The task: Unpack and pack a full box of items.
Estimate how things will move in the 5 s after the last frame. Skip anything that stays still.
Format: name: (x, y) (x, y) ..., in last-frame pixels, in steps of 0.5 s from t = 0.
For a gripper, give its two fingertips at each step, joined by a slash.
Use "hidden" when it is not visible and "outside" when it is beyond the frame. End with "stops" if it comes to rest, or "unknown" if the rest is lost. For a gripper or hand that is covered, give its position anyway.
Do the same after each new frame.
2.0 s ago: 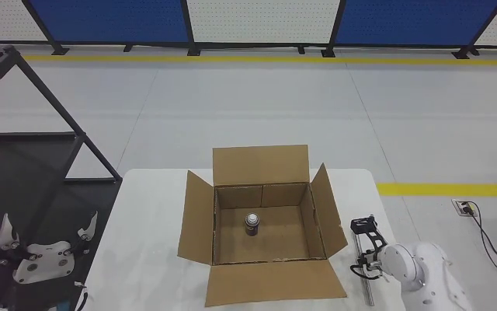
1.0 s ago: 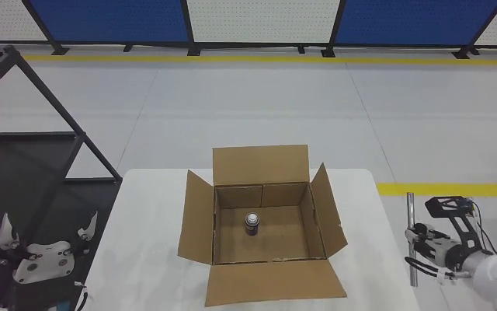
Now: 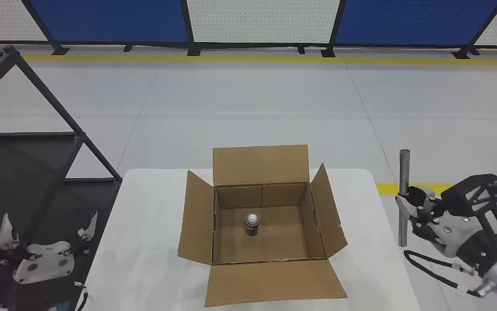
metal rod with black band: (404, 198) (342, 179) (305, 182) (277, 195) (267, 215) (264, 220) (259, 222) (262, 232) (261, 236) (263, 239) (263, 242)
left gripper: (6, 214)/(97, 211) (6, 214)/(97, 211) (6, 214)/(97, 211) (6, 214)/(97, 211) (4, 212)/(92, 209) (0, 209)/(83, 206) (0, 208)/(75, 205) (0, 205)/(66, 202) stops
right gripper: (396, 198)/(406, 192) (335, 182)/(343, 172) (299, 185)/(305, 175) (271, 198)/(275, 189) (261, 219)/(263, 210) (260, 225)/(261, 216) (257, 226)/(258, 218) (259, 236)/(260, 228) (259, 239)/(259, 232) (260, 243)/(261, 235) (261, 245)/(262, 237)

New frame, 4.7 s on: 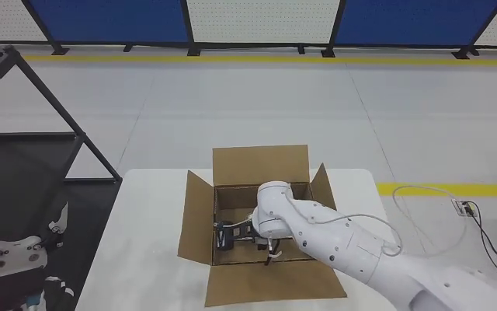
left gripper: (0, 205)/(67, 202) (0, 205)/(67, 202) (0, 205)/(67, 202) (0, 205)/(67, 202) (0, 205)/(67, 202) (0, 205)/(67, 202) (2, 206)/(71, 205) (13, 209)/(91, 221) (21, 211)/(103, 230) (27, 210)/(102, 230) (33, 209)/(101, 233)
right gripper: (261, 244)/(262, 236) (261, 246)/(261, 238) (260, 248)/(261, 240) (260, 252)/(261, 235) (260, 253)/(262, 221) (257, 248)/(262, 206) (260, 242)/(269, 194) (284, 214)/(312, 169) (297, 197)/(335, 154) (323, 194)/(352, 168) (342, 204)/(359, 192)

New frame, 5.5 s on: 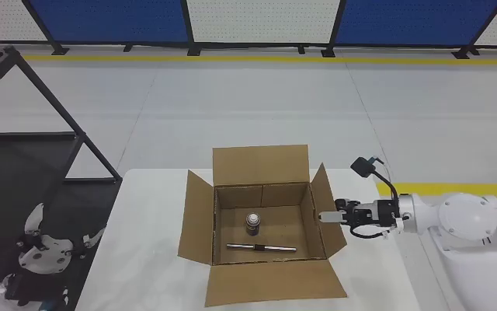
left gripper: (42, 204)/(106, 227) (89, 193)/(138, 220) (128, 182)/(166, 212) (128, 181)/(167, 210) (125, 183)/(165, 212) (137, 185)/(173, 215) (163, 189)/(192, 221) (203, 192)/(221, 226) (228, 195)/(239, 227) (244, 199)/(247, 230) (248, 199)/(249, 229)
right gripper: (318, 217)/(336, 203) (297, 224)/(311, 205) (280, 225)/(297, 208) (268, 227)/(287, 211) (265, 222)/(285, 207) (287, 221)/(302, 203) (318, 229)/(327, 206) (337, 241)/(342, 217) (341, 242)/(344, 220) (345, 243)/(347, 221) (346, 243)/(347, 221)

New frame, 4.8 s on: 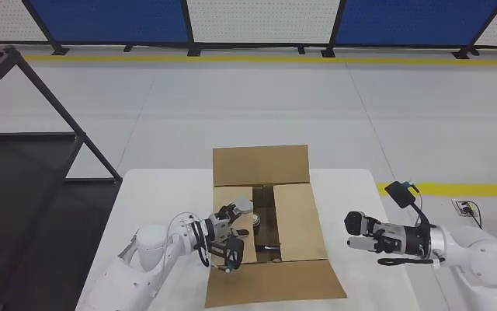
left gripper: (250, 203)/(248, 232) (244, 193)/(250, 224) (184, 170)/(217, 201) (151, 167)/(190, 196) (118, 164)/(164, 190) (104, 159)/(153, 184) (102, 152)/(150, 177) (101, 145)/(148, 169) (95, 149)/(143, 172) (106, 148)/(148, 172) (145, 138)/(170, 167)
right gripper: (347, 243)/(349, 221) (344, 244)/(345, 221) (344, 258)/(333, 224) (338, 280)/(329, 250) (332, 302)/(324, 276) (328, 309)/(323, 281) (324, 309)/(324, 274) (321, 307)/(325, 266) (306, 291)/(316, 254) (296, 277)/(308, 245) (291, 268)/(302, 242)

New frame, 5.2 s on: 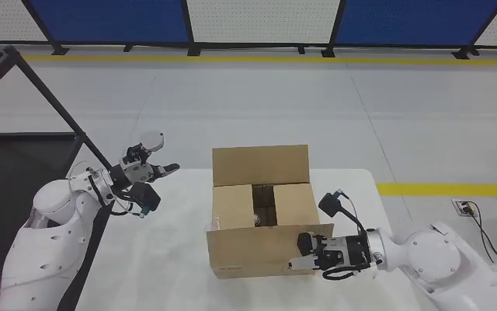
left gripper: (160, 134)/(179, 166) (160, 132)/(179, 165) (161, 130)/(179, 162) (165, 130)/(180, 161) (180, 135)/(189, 163) (195, 140)/(197, 165) (209, 144)/(205, 166) (216, 143)/(213, 162) (217, 146)/(214, 163) (221, 154)/(219, 169) (222, 166)/(228, 185)
right gripper: (289, 264)/(300, 241) (283, 257)/(296, 236) (273, 240)/(289, 225) (265, 226)/(283, 217) (268, 228)/(285, 219) (271, 230)/(287, 221) (274, 232)/(288, 223) (274, 234)/(289, 225) (270, 235)/(287, 226) (268, 232)/(285, 224) (267, 230)/(284, 224)

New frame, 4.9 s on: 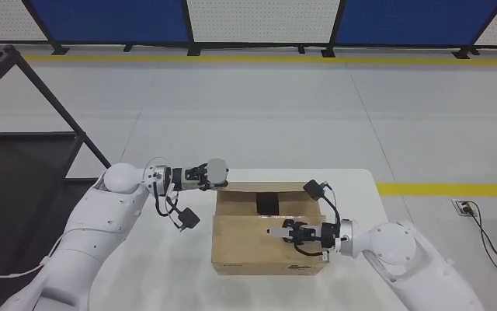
left gripper: (223, 166)/(228, 183) (220, 169)/(228, 190) (217, 173)/(229, 197) (216, 169)/(224, 190) (222, 176)/(226, 199) (225, 181)/(228, 203) (224, 179)/(227, 202) (217, 170)/(225, 194) (185, 149)/(211, 176) (147, 136)/(192, 165) (141, 138)/(189, 166)
right gripper: (267, 231)/(284, 224) (265, 227)/(284, 222) (263, 223)/(283, 220) (265, 223)/(283, 220) (273, 209)/(286, 219) (285, 196)/(293, 217) (299, 191)/(304, 214) (304, 192)/(310, 214) stops

